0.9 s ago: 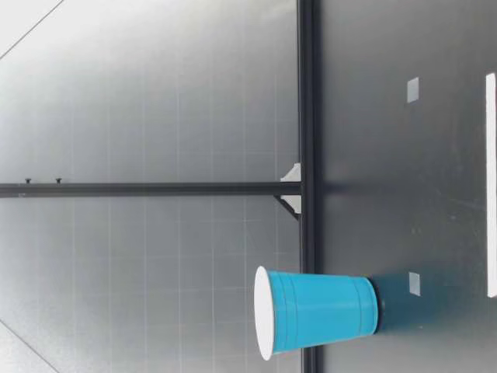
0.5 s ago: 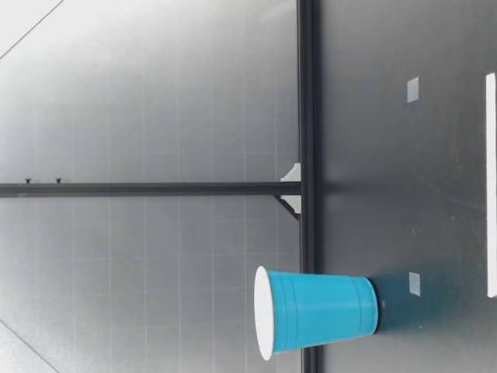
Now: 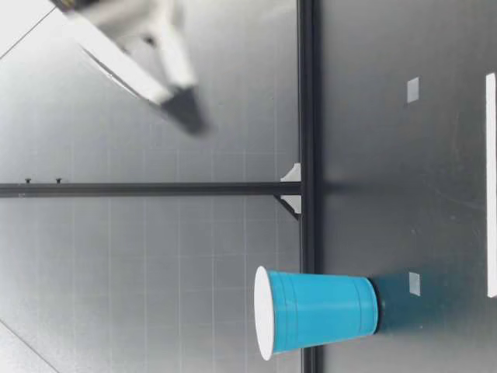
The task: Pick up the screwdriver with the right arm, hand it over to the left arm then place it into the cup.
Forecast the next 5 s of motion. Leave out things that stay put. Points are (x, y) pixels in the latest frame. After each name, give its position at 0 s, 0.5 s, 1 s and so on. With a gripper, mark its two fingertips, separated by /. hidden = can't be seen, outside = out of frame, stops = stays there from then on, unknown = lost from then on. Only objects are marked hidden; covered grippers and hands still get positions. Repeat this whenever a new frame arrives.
yellow-handled screwdriver: hidden hidden hidden hidden hidden hidden (359, 259) (174, 282) (125, 316) (132, 333) (144, 339)
right gripper: (197, 134)/(203, 127) (452, 187)/(423, 182) (474, 212)/(460, 204) (495, 237)/(495, 227) (495, 241)/(495, 235) (488, 243)/(485, 235) (376, 254)/(376, 245) (183, 286)/(189, 277) (136, 322)/(143, 313) (139, 338)/(148, 324) (136, 339)/(154, 316)
left gripper: outside outside outside outside outside outside outside outside (38, 364)/(74, 339) (46, 347)/(73, 325) (69, 339)/(79, 331)

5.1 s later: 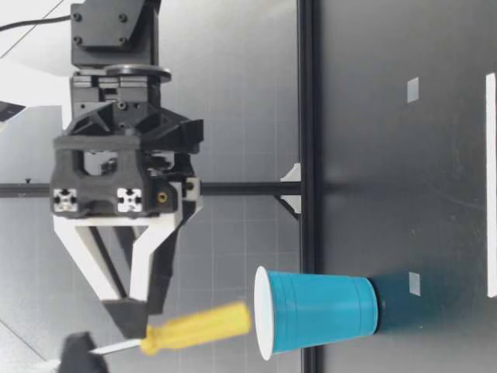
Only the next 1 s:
yellow-handled screwdriver: (146, 340) (188, 336) (217, 306)
right gripper: (136, 339)/(155, 314) (47, 239)/(82, 225) (35, 219)/(70, 209)
left gripper: (74, 338)/(81, 333) (139, 332)/(142, 329) (179, 298)/(182, 295)

